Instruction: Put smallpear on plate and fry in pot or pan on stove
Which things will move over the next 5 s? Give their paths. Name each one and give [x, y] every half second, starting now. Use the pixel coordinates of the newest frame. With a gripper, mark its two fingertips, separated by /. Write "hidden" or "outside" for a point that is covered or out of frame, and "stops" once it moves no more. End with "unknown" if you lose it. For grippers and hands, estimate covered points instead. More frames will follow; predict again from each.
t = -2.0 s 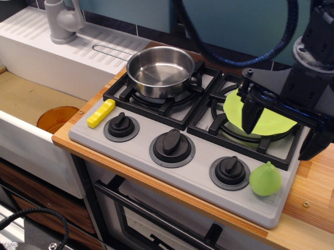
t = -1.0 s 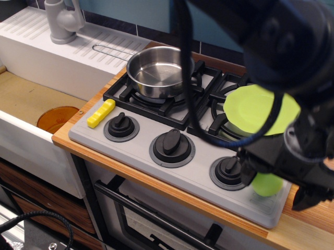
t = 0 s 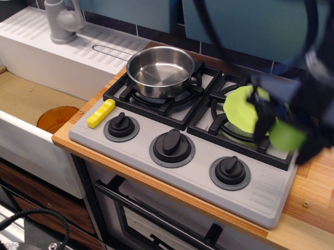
small green pear: [287, 134] [274, 64] [254, 73] [269, 97] [277, 115] [282, 113] stops
black robot gripper: [257, 142]/[300, 163] [249, 74]/[285, 90] [234, 82]/[264, 95] [247, 94]/[283, 109] [253, 92]/[299, 113] [247, 77]/[295, 98] [245, 72]/[294, 93] [174, 47]/[217, 72] [110, 42]/[147, 67] [98, 56]/[132, 79] [87, 70]/[117, 91]

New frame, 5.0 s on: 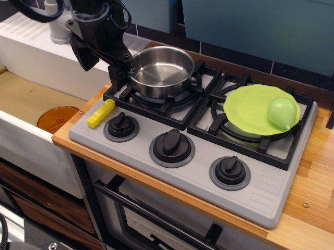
yellow toy fry: [101, 113] [101, 113] [101, 113] [101, 113] [101, 113] [98, 112] [92, 111] [93, 112] [94, 119] [89, 70] [134, 45]
black robot gripper: [87, 70]/[117, 91] [90, 89]/[121, 110] [99, 94]/[128, 115] [97, 94]/[124, 116] [79, 98]/[106, 121] [74, 96]/[101, 117] [80, 96]/[107, 115] [92, 105]/[106, 116] [94, 112]/[105, 120] [88, 64]/[100, 72] [131, 41]/[145, 48]

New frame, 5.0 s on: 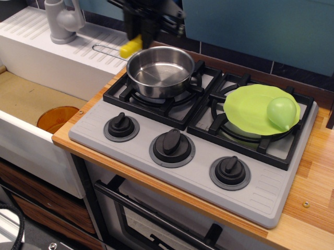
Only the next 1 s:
yellow toy fry: [134, 45] [165, 62] [154, 72]
black robot gripper: [131, 41]/[145, 48] [161, 42]/[181, 52] [139, 33]/[173, 49]

